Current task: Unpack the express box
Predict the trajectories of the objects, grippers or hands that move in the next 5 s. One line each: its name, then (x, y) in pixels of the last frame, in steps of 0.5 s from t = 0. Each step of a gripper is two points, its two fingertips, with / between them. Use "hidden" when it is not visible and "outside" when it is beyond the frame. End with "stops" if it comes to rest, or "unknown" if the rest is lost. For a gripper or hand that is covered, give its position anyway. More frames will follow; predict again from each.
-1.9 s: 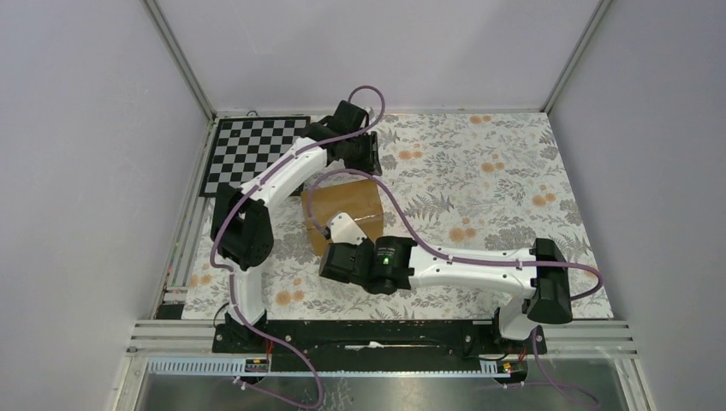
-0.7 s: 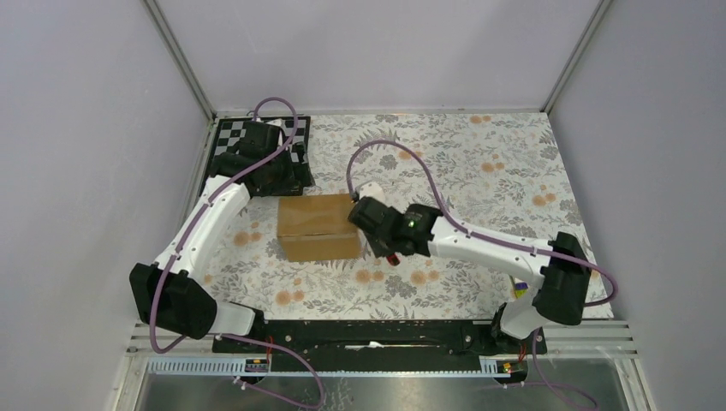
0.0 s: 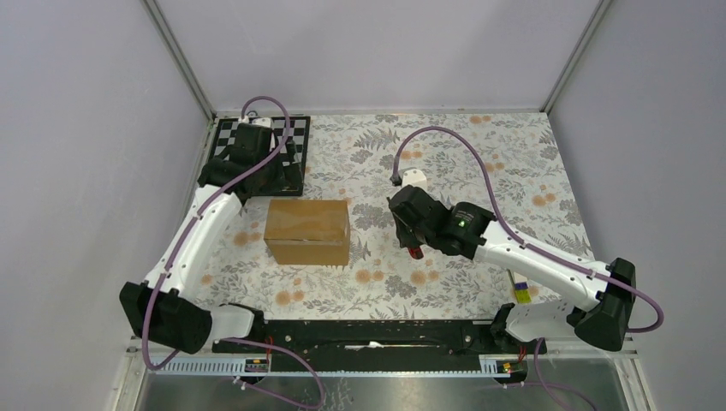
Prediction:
brown cardboard box: (307, 232) (307, 232) (307, 232) (307, 232) (308, 231) (314, 229) (322, 223) stops
red utility knife: (406, 228) (404, 227) (404, 230) (396, 238) (394, 239) (396, 239) (394, 247) (383, 259) (378, 251) stops
robot's left gripper: (268, 186)/(300, 179) (269, 197)/(302, 191) (277, 202)/(311, 197) (275, 222)/(308, 214) (262, 240)/(295, 225) (268, 224)/(297, 205) (276, 207)/(306, 193) (289, 226)/(320, 215) (308, 236)/(334, 225) (311, 240)/(333, 230) (309, 239)/(330, 229)
robot's right gripper: (399, 233)/(407, 231) (397, 232)/(404, 230) (397, 235)/(404, 233) (388, 245)/(394, 242) (387, 245)/(393, 243) (389, 243)/(395, 241) (388, 252)/(394, 250) (373, 265)/(378, 265) (364, 252)/(368, 255) stops

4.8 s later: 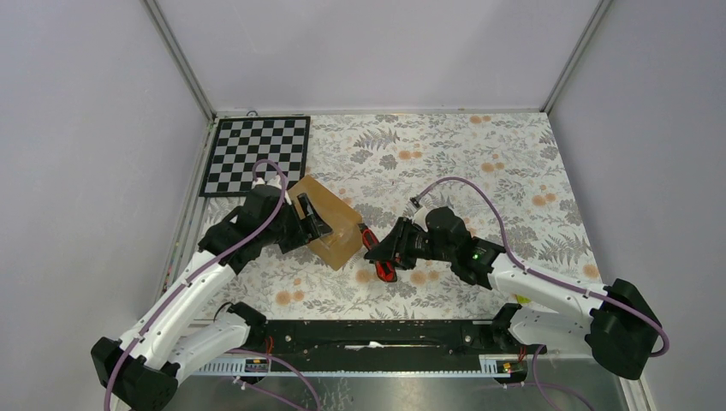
robot's left gripper: (310, 239)/(331, 229) (309, 241)/(329, 232) (309, 241)/(328, 232) (309, 242)/(328, 234) (311, 243)/(329, 235) (313, 241)/(330, 233) (317, 241)/(331, 233) (319, 241)/(333, 234) (318, 242)/(334, 234) (315, 241)/(334, 232) (281, 166)/(313, 157)
robot's right gripper: (366, 255)/(369, 258) (364, 255)/(367, 258) (364, 255)/(367, 258) (363, 255)/(366, 258) (360, 256)/(363, 260) (359, 261)/(361, 264) (356, 265)/(359, 268) (357, 268)/(360, 272) (365, 264)/(367, 267) (367, 268)/(369, 271) (366, 270)/(369, 273)

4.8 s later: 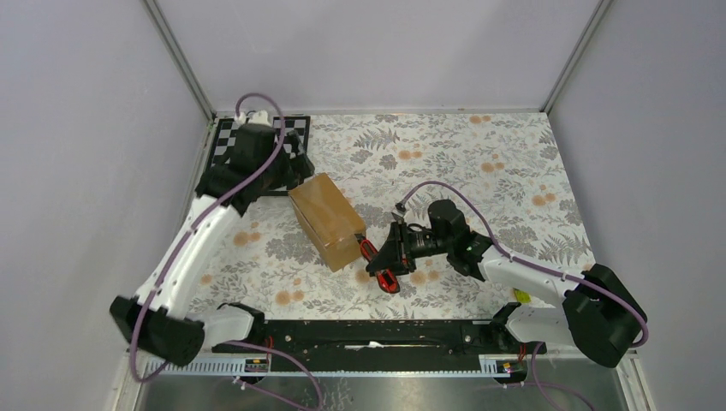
robot's left gripper: (283, 177)/(313, 166) (286, 175)/(313, 171) (290, 177)/(314, 172) (292, 177)/(315, 173) (293, 179)/(315, 175) stops

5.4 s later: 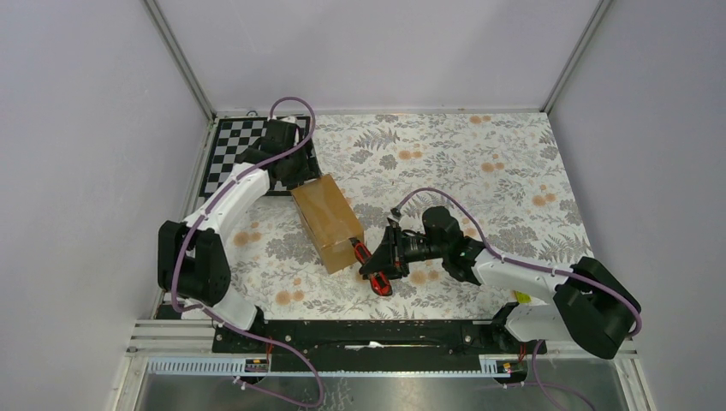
red utility knife: (371, 267) (371, 267) (370, 267) (366, 268) (360, 270) (355, 270) (357, 268) stops
robot's left gripper: (303, 179)/(321, 174) (305, 180)/(319, 175) (307, 182)/(317, 176) (308, 182)/(315, 178) (308, 182)/(314, 179) (304, 185)/(319, 178) (294, 202)/(320, 194) (301, 237)/(325, 226) (321, 236)/(336, 225) stops
robot's right gripper: (360, 271)/(362, 274) (360, 271)/(362, 275) (359, 271)/(361, 275) (356, 272)/(358, 276) (348, 275)/(351, 279) (344, 272)/(346, 276) (346, 269)/(348, 272) (347, 274)/(350, 277) stops

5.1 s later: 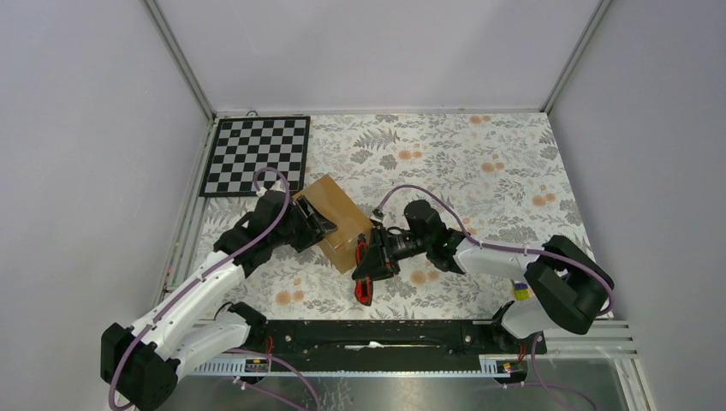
red utility knife: (363, 270) (367, 277) (371, 279) (375, 278) (374, 270) (369, 260) (368, 246) (369, 222) (369, 221) (369, 220) (377, 223)
robot's left gripper: (324, 235)/(336, 226) (324, 235)/(338, 225) (325, 234)/(341, 224) (324, 224)/(346, 214) (351, 226)/(366, 226) (368, 228)/(372, 226) (370, 217)/(371, 216) (355, 193)/(356, 192) (356, 201)/(357, 199) (346, 196)/(348, 194) (350, 198)/(351, 196)
robot's right gripper: (352, 278)/(355, 281) (357, 285)/(360, 288) (361, 289)/(365, 291) (368, 291)/(371, 292) (361, 275)/(363, 275) (357, 268)/(359, 268) (351, 258)/(358, 258) (355, 230)/(360, 241) (361, 217)/(364, 228) (362, 224)/(364, 235) (364, 222)/(364, 225)

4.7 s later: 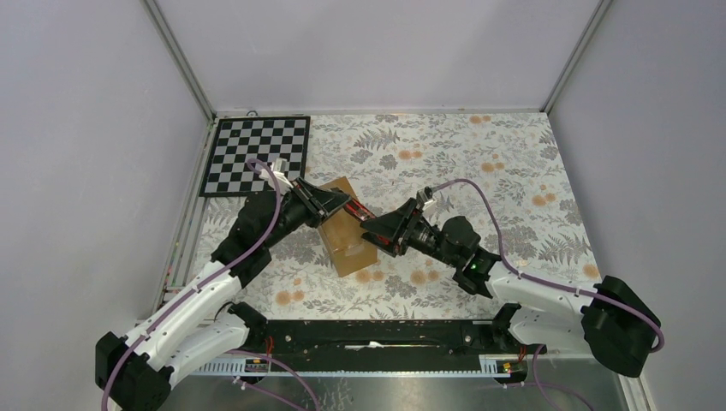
red utility knife: (369, 220) (384, 225) (397, 239) (404, 261) (399, 263) (397, 257) (398, 256) (400, 255) (404, 255) stops
robot's left gripper: (348, 197)/(350, 195) (345, 208)/(355, 197) (318, 231)/(337, 221) (322, 265)/(330, 260) (328, 265)/(331, 263) (331, 261)/(333, 259) (332, 259)/(334, 257) (334, 258)/(336, 256) (337, 256)/(339, 255) stops
robot's right gripper: (361, 223)/(362, 233) (368, 224)/(369, 227) (404, 250)/(404, 253) (402, 273)/(404, 276) (397, 273)/(399, 276) (398, 268)/(399, 271) (398, 266)/(399, 268) (401, 267)/(402, 270) stops

